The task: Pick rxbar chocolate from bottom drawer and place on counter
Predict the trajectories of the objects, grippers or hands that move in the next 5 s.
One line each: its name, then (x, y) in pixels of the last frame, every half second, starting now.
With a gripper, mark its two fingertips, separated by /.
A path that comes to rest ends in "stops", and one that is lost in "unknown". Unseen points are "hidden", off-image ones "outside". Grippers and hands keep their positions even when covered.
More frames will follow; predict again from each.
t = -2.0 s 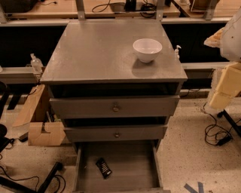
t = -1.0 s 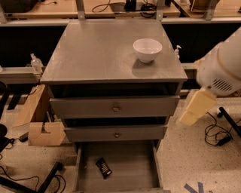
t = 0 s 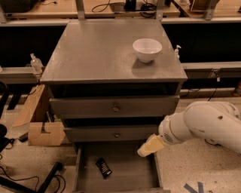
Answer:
robot gripper: (139, 153)/(166, 117) (133, 153)/(159, 119) (126, 153)/(152, 120) (125, 161)/(148, 131) (122, 159)/(144, 133) (116, 160)/(139, 136) (114, 164)/(136, 139) (108, 176)/(130, 151) (103, 182)/(125, 159) (98, 180)/(120, 159) (94, 181)/(115, 160)

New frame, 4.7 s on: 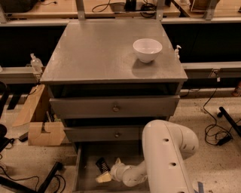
black rxbar chocolate bar: (104, 168) (104, 168) (104, 168) (104, 168) (103, 168) (103, 169) (103, 167) (103, 162) (105, 159) (112, 163) (115, 160)
robot gripper: (97, 180)/(118, 159) (93, 181)/(114, 160) (91, 181)/(110, 161) (92, 179)/(107, 162) (98, 172)/(105, 163) (98, 172)/(105, 164) (97, 171)/(104, 162) (96, 166)/(104, 157) (99, 163)/(106, 153) (105, 169)/(113, 157) (108, 166)/(117, 153)

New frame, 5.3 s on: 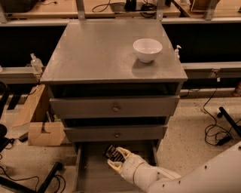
black rxbar chocolate bar: (116, 155) (116, 153) (116, 146) (109, 116) (95, 89) (80, 82) (78, 80) (68, 67) (59, 59) (81, 61) (87, 60)
robot gripper: (108, 161)/(117, 149) (108, 159)/(117, 146) (107, 151)/(116, 138) (100, 122)/(109, 109) (86, 96)/(95, 82) (72, 89)/(80, 74) (70, 87)/(78, 71) (61, 75)/(68, 58) (52, 65)/(60, 51) (75, 66)/(83, 55) (81, 64)/(89, 54)

